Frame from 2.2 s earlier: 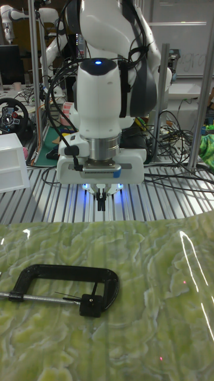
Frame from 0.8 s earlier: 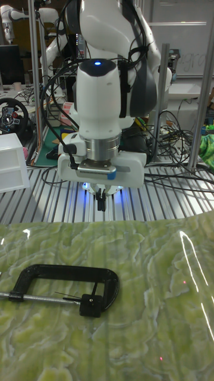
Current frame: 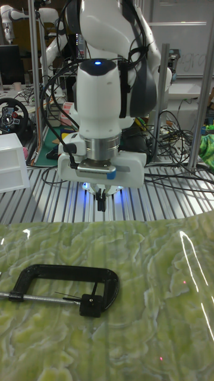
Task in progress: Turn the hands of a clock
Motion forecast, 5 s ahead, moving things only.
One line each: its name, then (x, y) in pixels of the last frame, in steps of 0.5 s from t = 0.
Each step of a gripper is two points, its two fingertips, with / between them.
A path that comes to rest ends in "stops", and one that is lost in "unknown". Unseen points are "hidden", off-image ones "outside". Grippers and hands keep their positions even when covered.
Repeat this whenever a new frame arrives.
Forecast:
robot gripper: (99, 211)/(103, 211) (99, 211)/(103, 211) (99, 214)/(103, 215) (99, 221)/(103, 222) (97, 229)/(102, 230) (96, 238)/(100, 238) (96, 238)/(100, 238) (96, 237)/(100, 238) (96, 243)/(100, 244) (95, 252)/(99, 253) (95, 261)/(99, 262)

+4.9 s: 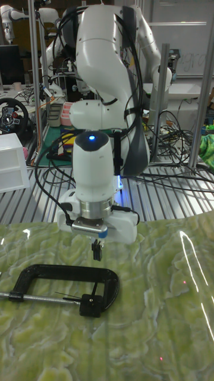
thin second hand: (75, 296) (75, 296) (75, 296) (75, 296) (75, 296) (75, 296) (75, 296) (77, 294) (87, 288) (90, 287) (91, 286)
robot gripper: (95, 259)/(99, 260) (93, 266)/(97, 268) (91, 274)/(95, 275) (91, 275)/(95, 276) (91, 277)/(95, 278) (91, 278)/(95, 279) (91, 279)/(95, 280) (92, 280)/(96, 281) (94, 280)/(98, 281) (95, 281)/(99, 282) (96, 281)/(100, 282)

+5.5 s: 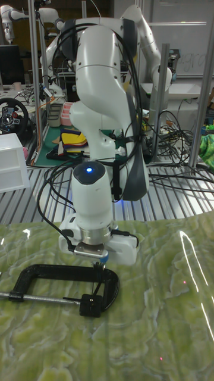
long black minute hand: (99, 286) (99, 286) (99, 286) (99, 286) (99, 286) (99, 286) (99, 286) (100, 287) (101, 287) (101, 287) (104, 288)
robot gripper: (97, 281)/(101, 282) (97, 277)/(100, 278) (96, 277)/(100, 278) (96, 278)/(100, 279) (96, 279)/(100, 280) (96, 279)/(99, 280) (95, 278)/(99, 279) (96, 279)/(99, 280) (97, 281)/(100, 282) (98, 283)/(101, 284) (100, 284)/(104, 285)

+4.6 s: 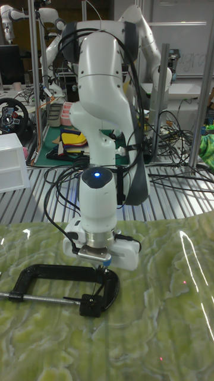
long black minute hand: (102, 287) (104, 289) (107, 291) (108, 294) (110, 296) (111, 299) (111, 305) (110, 311) (105, 315) (101, 319) (98, 320)
thin second hand: (95, 287) (97, 287) (99, 288) (101, 289) (102, 290) stops
robot gripper: (98, 283)/(102, 284) (101, 284)/(104, 286) (103, 287)/(107, 288) (104, 290)/(108, 291) (105, 293)/(109, 294) (106, 296)/(109, 297) (106, 302)/(109, 304) (105, 308)/(109, 310) (104, 313)/(108, 315) (103, 318)/(107, 320) (100, 321)/(104, 323)

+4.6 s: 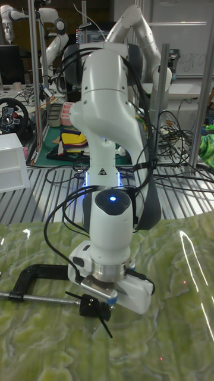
long black minute hand: (101, 319) (97, 320) (92, 322) (90, 322) (89, 322) stops
robot gripper: (103, 318)/(107, 320) (99, 321)/(103, 323) (96, 324)/(100, 326) (94, 325)/(98, 327) (92, 325)/(96, 327) (94, 324)/(98, 326) (99, 321)/(103, 323) (102, 316)/(106, 317) (102, 297)/(106, 298) (101, 283)/(105, 284) (98, 273)/(102, 274)

